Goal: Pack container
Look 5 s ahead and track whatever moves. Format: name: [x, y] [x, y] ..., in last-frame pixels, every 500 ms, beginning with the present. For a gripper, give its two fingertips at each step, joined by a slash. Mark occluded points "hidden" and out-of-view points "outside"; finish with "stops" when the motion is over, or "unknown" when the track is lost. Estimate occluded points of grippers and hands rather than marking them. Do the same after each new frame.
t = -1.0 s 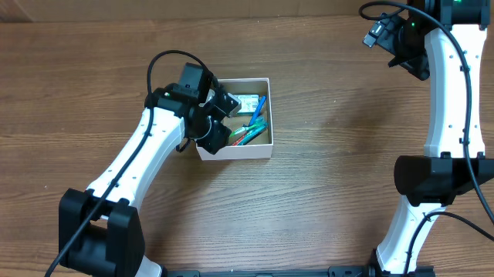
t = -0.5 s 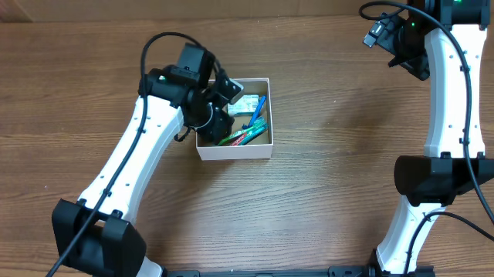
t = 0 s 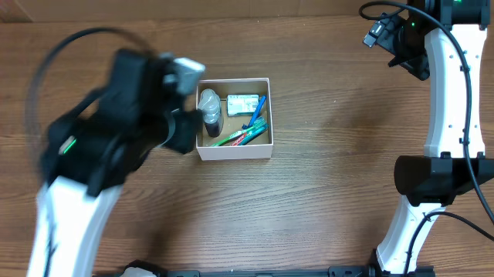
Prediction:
robot's left gripper: [172, 113]/[199, 123] [122, 177]/[156, 178] [175, 175]/[211, 174] [162, 152]/[200, 154] [154, 161]/[190, 165] [146, 160]/[186, 168] stops
robot's right gripper: [373, 47]/[411, 69] [373, 47]/[411, 69] [373, 47]/[411, 69] [373, 47]/[411, 69] [373, 47]/[411, 69] [373, 47]/[411, 69] [373, 47]/[411, 69] [358, 36]/[405, 58] [443, 76]/outside [381, 137]/[433, 126] [358, 151]/[402, 143]

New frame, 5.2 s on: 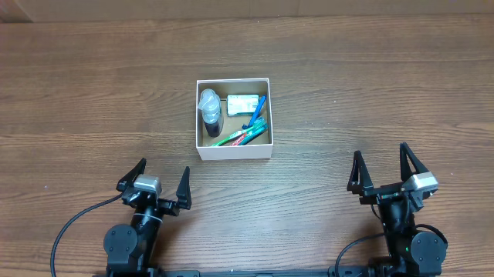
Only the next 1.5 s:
robot's right gripper: [358, 151]/[401, 144] [352, 154]/[393, 148] [348, 157]/[387, 153] [348, 157]/[388, 153]

